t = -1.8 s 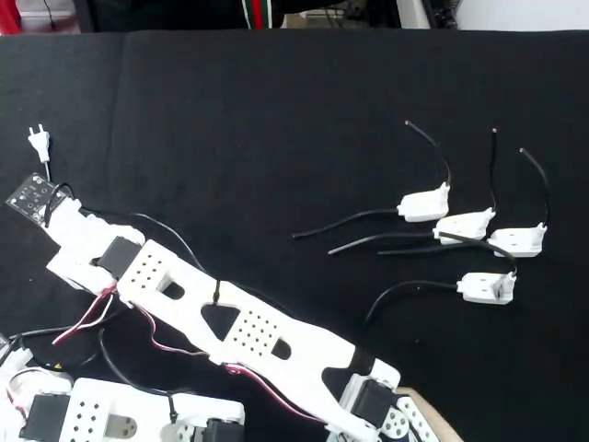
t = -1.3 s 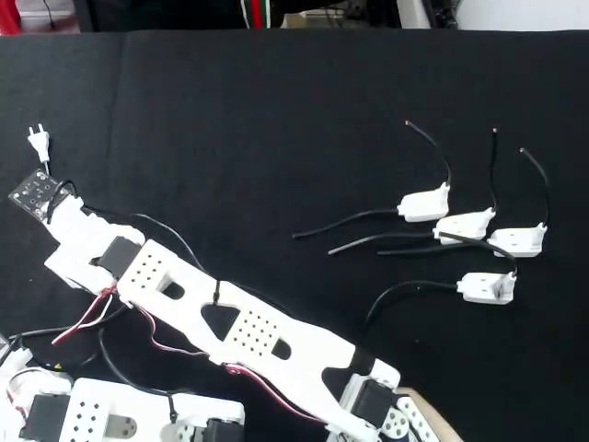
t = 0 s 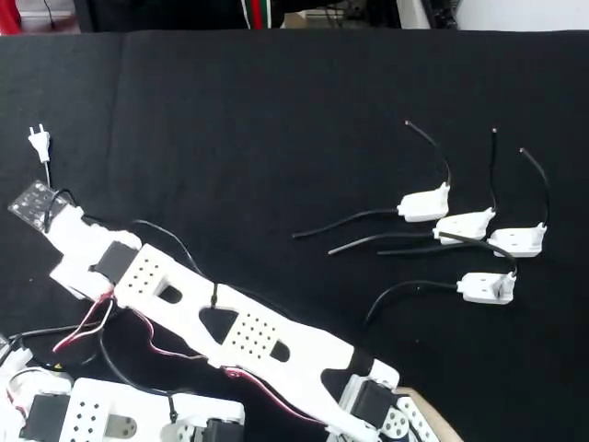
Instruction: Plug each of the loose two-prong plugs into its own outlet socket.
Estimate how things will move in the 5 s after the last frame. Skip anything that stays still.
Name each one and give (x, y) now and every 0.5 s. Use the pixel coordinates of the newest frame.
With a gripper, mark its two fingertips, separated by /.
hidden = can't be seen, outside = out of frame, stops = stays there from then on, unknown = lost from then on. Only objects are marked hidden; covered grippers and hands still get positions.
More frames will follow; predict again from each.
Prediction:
white two-prong plug with black cord: (40, 145) (40, 145) (40, 145) (40, 145) hidden hidden hidden hidden hidden hidden (164, 246)
left gripper: (50, 363)/(61, 367) (27, 336)/(37, 341) (0, 260)/(4, 256) outside (27, 141)/(75, 134) (34, 147)/(73, 141) (35, 147)/(50, 146) (79, 187)/(95, 186) (123, 227)/(140, 226) (145, 253)/(170, 253) (132, 258)/(179, 259)
right gripper: (123, 281)/(116, 293) (130, 225)/(122, 236) (205, 151)/(193, 161) (210, 175)/(198, 185) (208, 191)/(195, 201) (205, 194)/(192, 204) (205, 194)/(192, 204) (207, 185)/(193, 196) (209, 176)/(193, 187) (207, 184)/(189, 196) (196, 217)/(178, 230)

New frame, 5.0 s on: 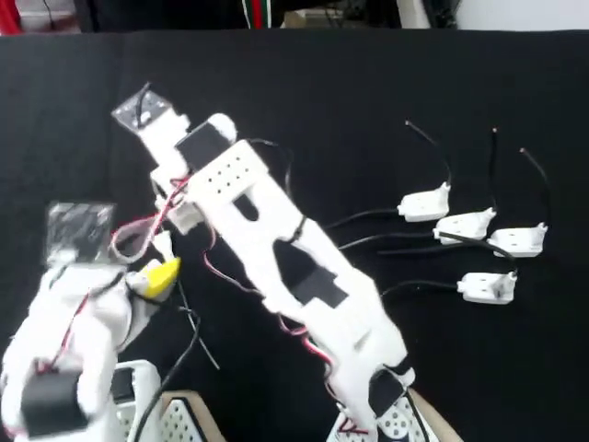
left gripper: (132, 258)/(179, 259) (114, 272)/(148, 271) (97, 286)/(117, 284) (96, 294)/(108, 291) (118, 291)/(130, 290) (138, 289)/(156, 292) (141, 286)/(181, 307) (131, 275)/(161, 311) (130, 270)/(154, 300) (141, 260)/(160, 291) (169, 229)/(179, 263)
right gripper: (196, 217)/(178, 230) (186, 227)/(170, 238) (176, 237)/(162, 246) (197, 241)/(184, 250) (265, 237)/(252, 245) (315, 243)/(303, 251) (301, 281)/(289, 290) stops

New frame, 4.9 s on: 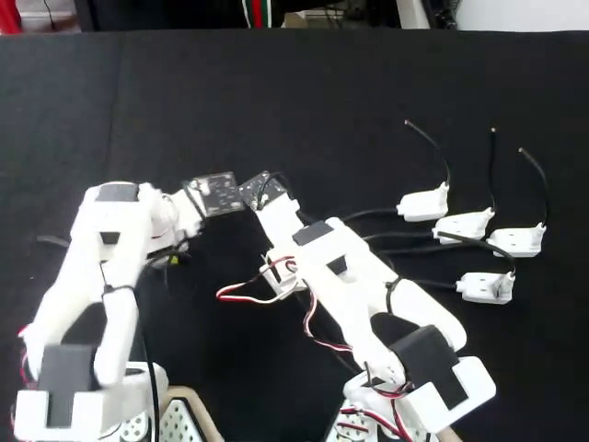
left gripper: (166, 229)/(175, 262) (180, 227)/(195, 267) (180, 232)/(201, 272) (155, 256)/(183, 272) (129, 291)/(144, 293) (125, 300)/(136, 299) (127, 303)/(138, 302) stops
right gripper: (297, 282)/(285, 290) (297, 282)/(285, 290) (297, 282)/(285, 292) (297, 284)/(287, 295) (293, 283)/(284, 294) (288, 290)/(277, 300) (286, 289)/(277, 300) (285, 268)/(281, 280) (277, 247)/(278, 262) (283, 238)/(287, 257) (278, 241)/(277, 262)

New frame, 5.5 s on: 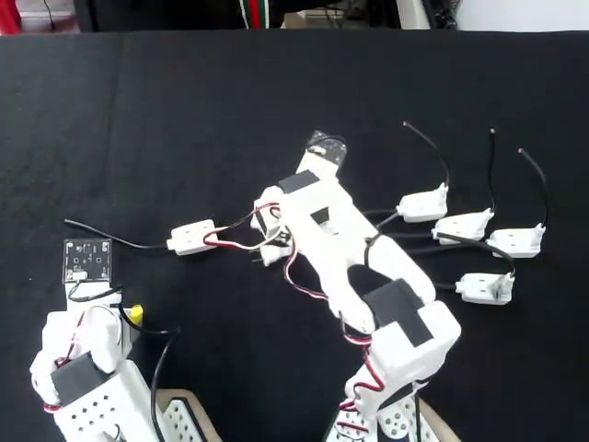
white two-prong plug with black cord: (271, 256) (267, 261) (275, 274) (291, 255) hidden hidden hidden hidden (257, 215) (254, 221) (251, 227)
white socket with inserted plug: (424, 204) (424, 204) (424, 204) (424, 204) (424, 204) (420, 205) (407, 208) stops
left gripper: (130, 307)/(141, 306) (130, 307)/(141, 306) (130, 307)/(141, 306) (130, 307)/(141, 306) (130, 307)/(141, 306) (130, 307)/(141, 306) (130, 307)/(141, 306) (132, 306)/(143, 305) (136, 305)/(148, 305) (150, 285)/(173, 292) (166, 260)/(203, 275)
right gripper: (279, 247)/(270, 257) (274, 252)/(262, 255) (283, 260)/(271, 258) (298, 243)/(285, 248) (309, 243)/(298, 252) (312, 246)/(300, 255) (307, 236)/(296, 246) (292, 219)/(280, 228) (267, 215)/(252, 221) (259, 218)/(244, 224) (257, 223)/(241, 230)

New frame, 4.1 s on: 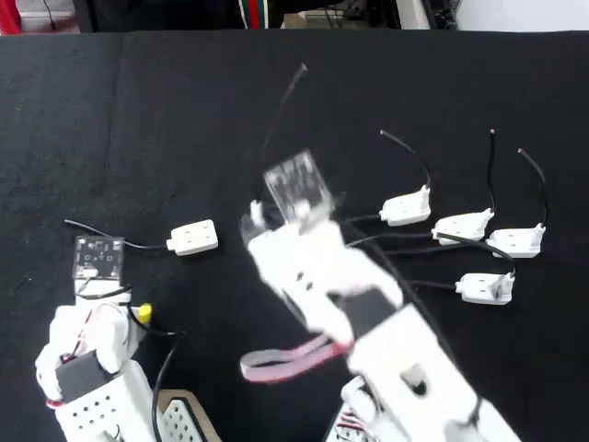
white two-prong plug with black cord: (257, 215) (253, 222) (250, 228) (247, 235) (241, 231) (235, 227) (214, 224) (207, 227) stops
left gripper: (137, 305)/(149, 305) (153, 280)/(179, 288) (170, 255)/(209, 272) (186, 230)/(238, 255) (150, 254)/(187, 266) (114, 277)/(135, 277) (95, 313)/(107, 309) stops
right gripper: (261, 214)/(247, 220) (259, 219)/(243, 226) (256, 224)/(240, 231) (254, 229)/(237, 237) (247, 225)/(231, 233) (239, 221)/(225, 228) (220, 220)/(207, 228) (214, 223)/(201, 230) stops

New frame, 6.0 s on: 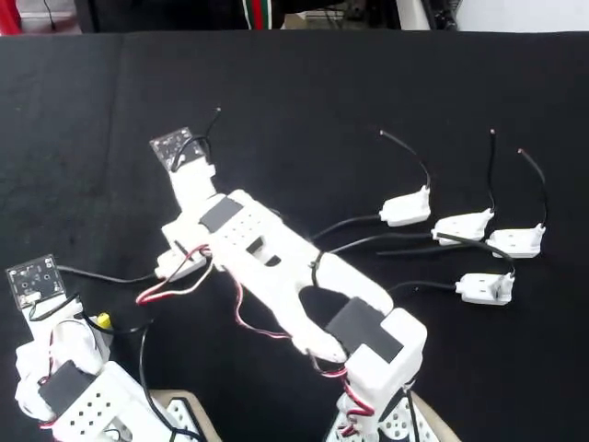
white two-prong plug with black cord: (192, 252) (188, 262) (190, 262) (190, 262) (190, 268) (196, 260) (209, 240) (234, 196) (238, 186) (220, 216) (223, 221)
white outlet socket with black cord: (180, 262) (183, 275) (186, 273) (182, 276) (179, 281) (185, 274) (198, 263) (211, 263) stops
left gripper: (94, 317)/(106, 313) (94, 317)/(106, 313) (94, 317)/(106, 313) (94, 317)/(106, 313) (94, 317)/(106, 313) (94, 317)/(106, 313) (94, 317)/(106, 313) (98, 304)/(118, 301) (123, 247)/(177, 251) (165, 234)/(216, 248) (162, 239)/(216, 249)
right gripper: (199, 248)/(186, 257) (194, 257)/(183, 267) (195, 257)/(185, 267) (195, 257)/(184, 267) (195, 263)/(183, 273) (201, 256)/(189, 265) (215, 236)/(203, 245) (241, 192)/(227, 199) (246, 182)/(226, 189) (229, 209)/(206, 218) (231, 215)/(207, 223)

